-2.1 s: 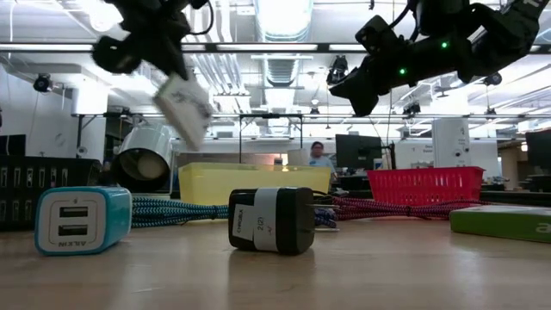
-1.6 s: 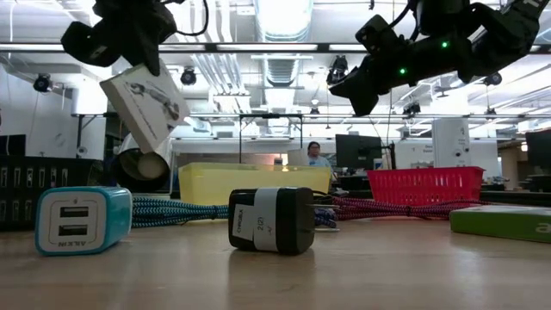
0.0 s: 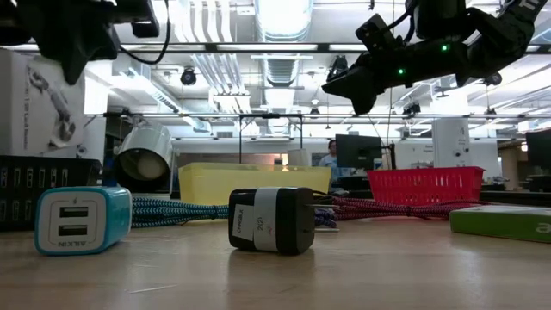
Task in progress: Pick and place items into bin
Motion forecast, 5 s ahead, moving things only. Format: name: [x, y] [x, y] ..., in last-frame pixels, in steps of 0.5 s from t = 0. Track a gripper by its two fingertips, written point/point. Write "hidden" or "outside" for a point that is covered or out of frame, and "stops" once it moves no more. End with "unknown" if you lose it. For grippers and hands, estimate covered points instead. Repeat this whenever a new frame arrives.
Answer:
white cable box: [39, 105] [37, 137] [41, 165] stops
robot's left gripper: [63, 81]/[66, 81] [53, 92]/[59, 92] [44, 90]/[62, 88] [48, 79]/[65, 76] [141, 89]/[147, 81] [222, 58]/[217, 55] [216, 71]/[210, 71] [217, 69]/[211, 69] [215, 72]/[208, 72] stops
robot's right gripper: [322, 88]/[326, 84] [322, 88]/[326, 84] [322, 88]/[326, 84] [322, 88]/[326, 84] [322, 93]/[326, 89] [320, 84]/[324, 83] [334, 13]/[334, 17] [360, 37]/[364, 53] [414, 52]/[429, 85] [500, 152]/[513, 166] [482, 159]/[499, 171]

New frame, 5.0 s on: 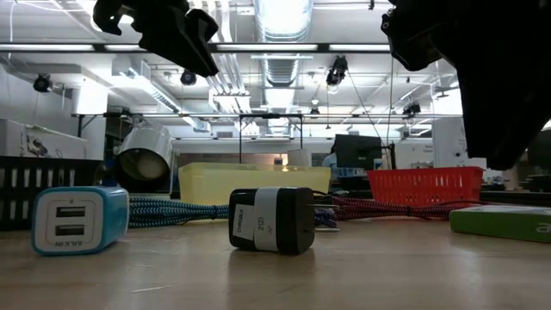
green and white box: [511, 223] [511, 223] [514, 223] [515, 223] [517, 224] [497, 194] [440, 135] [376, 60] [341, 4] hidden [280, 2]
robot's left gripper: [214, 72]/[208, 72] [214, 72]/[208, 72] [215, 72]/[209, 72] [215, 72]/[209, 72] [214, 72]/[209, 72] [214, 72]/[208, 72] [213, 71]/[207, 70] [224, 57]/[218, 55] [218, 18]/[206, 13] outside outside
robot's right gripper: [482, 159]/[499, 171] [502, 194]/[520, 204] [510, 230]/[527, 238] [538, 253]/[544, 254] outside [485, 184]/[485, 184] [388, 111]/[388, 111] [342, 37]/[342, 37] outside outside outside

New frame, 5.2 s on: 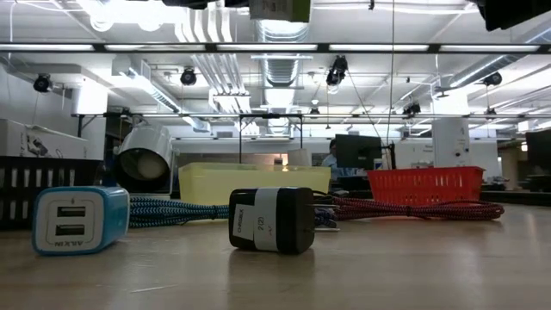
white cable box: [41, 169] [41, 169] [41, 169] [41, 169] [41, 169] [41, 169] [41, 169] [41, 169] [41, 169] [39, 171] [32, 177]
green and white box: [280, 2] [274, 5] [270, 5] [265, 1] [257, 5] [236, 22] [201, 51] [152, 68] [114, 73] [99, 78] [76, 85]
robot's left gripper: outside outside outside outside outside [230, 1]/[227, 1] [190, 50]/[187, 49] [145, 70]/[145, 69] [113, 62]/[114, 60] [93, 78]/[96, 77] [75, 83]/[79, 82]
robot's right gripper: outside outside outside outside outside outside outside [354, 23]/[343, 25] [334, 43]/[327, 43] [323, 59]/[319, 59] [321, 71]/[317, 70]

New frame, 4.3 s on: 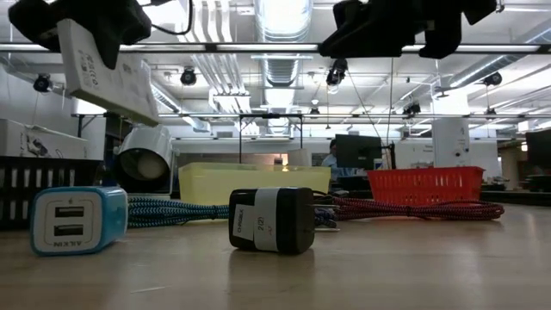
white cable box: [41, 169] [35, 175] [28, 180] hidden hidden hidden hidden hidden hidden hidden hidden
green and white box: [108, 75] [85, 82] [62, 90] [51, 96] [49, 100] [47, 105] [104, 106] [81, 94] [70, 136] [80, 146] [66, 154]
robot's left gripper: [103, 68]/[106, 67] [81, 85]/[85, 85] [53, 83]/[57, 83] [48, 81]/[52, 81] [39, 80]/[39, 79] [46, 93]/[42, 92] [103, 95]/[99, 95] [80, 93]/[75, 93] [83, 129]/[79, 129] [80, 122]/[76, 122] [94, 121]/[66, 123]
robot's right gripper: [327, 53]/[321, 53] [322, 69]/[317, 68] [322, 74]/[319, 74] [324, 78]/[320, 77] [326, 81]/[322, 80] [323, 77]/[319, 76] [318, 68]/[315, 69] [316, 64]/[314, 65] stops

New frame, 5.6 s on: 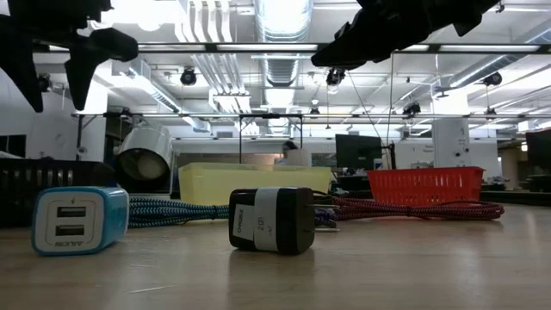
red braided cable: [408, 209] [408, 209] [408, 209] [408, 209] [409, 209] [410, 210] [412, 211] [416, 208] [398, 179] [354, 132] [324, 111]
robot's left gripper: [78, 108]/[44, 107] [125, 102]/[106, 103] [167, 84]/[155, 83] [183, 70]/[175, 67] [185, 70]/[176, 67] [182, 75]/[174, 73] [184, 74]/[176, 73] [189, 70]/[183, 69] stops
robot's right gripper: [314, 60]/[312, 62] [314, 60]/[312, 61] [348, 103]/[343, 104] [413, 137]/[389, 139] [454, 189]/[428, 188] [469, 202]/[442, 202] [480, 215]/[460, 215] [476, 220]/[466, 220] [459, 202]/[455, 202] [402, 155]/[400, 155] [371, 133]/[369, 133]

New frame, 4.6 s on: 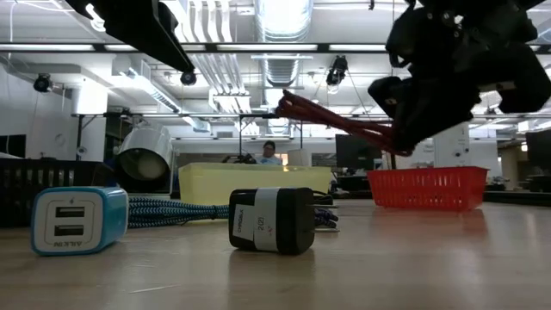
red braided cable: [343, 123] [319, 108] [300, 102] [288, 87] [274, 97] [265, 127] [267, 144] [264, 146] [262, 160] hidden hidden
robot's right gripper: [393, 148]/[391, 148] [366, 133]/[365, 133] [341, 125]/[340, 125] [324, 118]/[323, 118] [302, 110]/[302, 110] [287, 152]/[288, 152] [298, 157]/[298, 157] [294, 151]/[294, 151] [288, 147]/[286, 144] [293, 142]/[292, 139] [331, 89]/[319, 95]

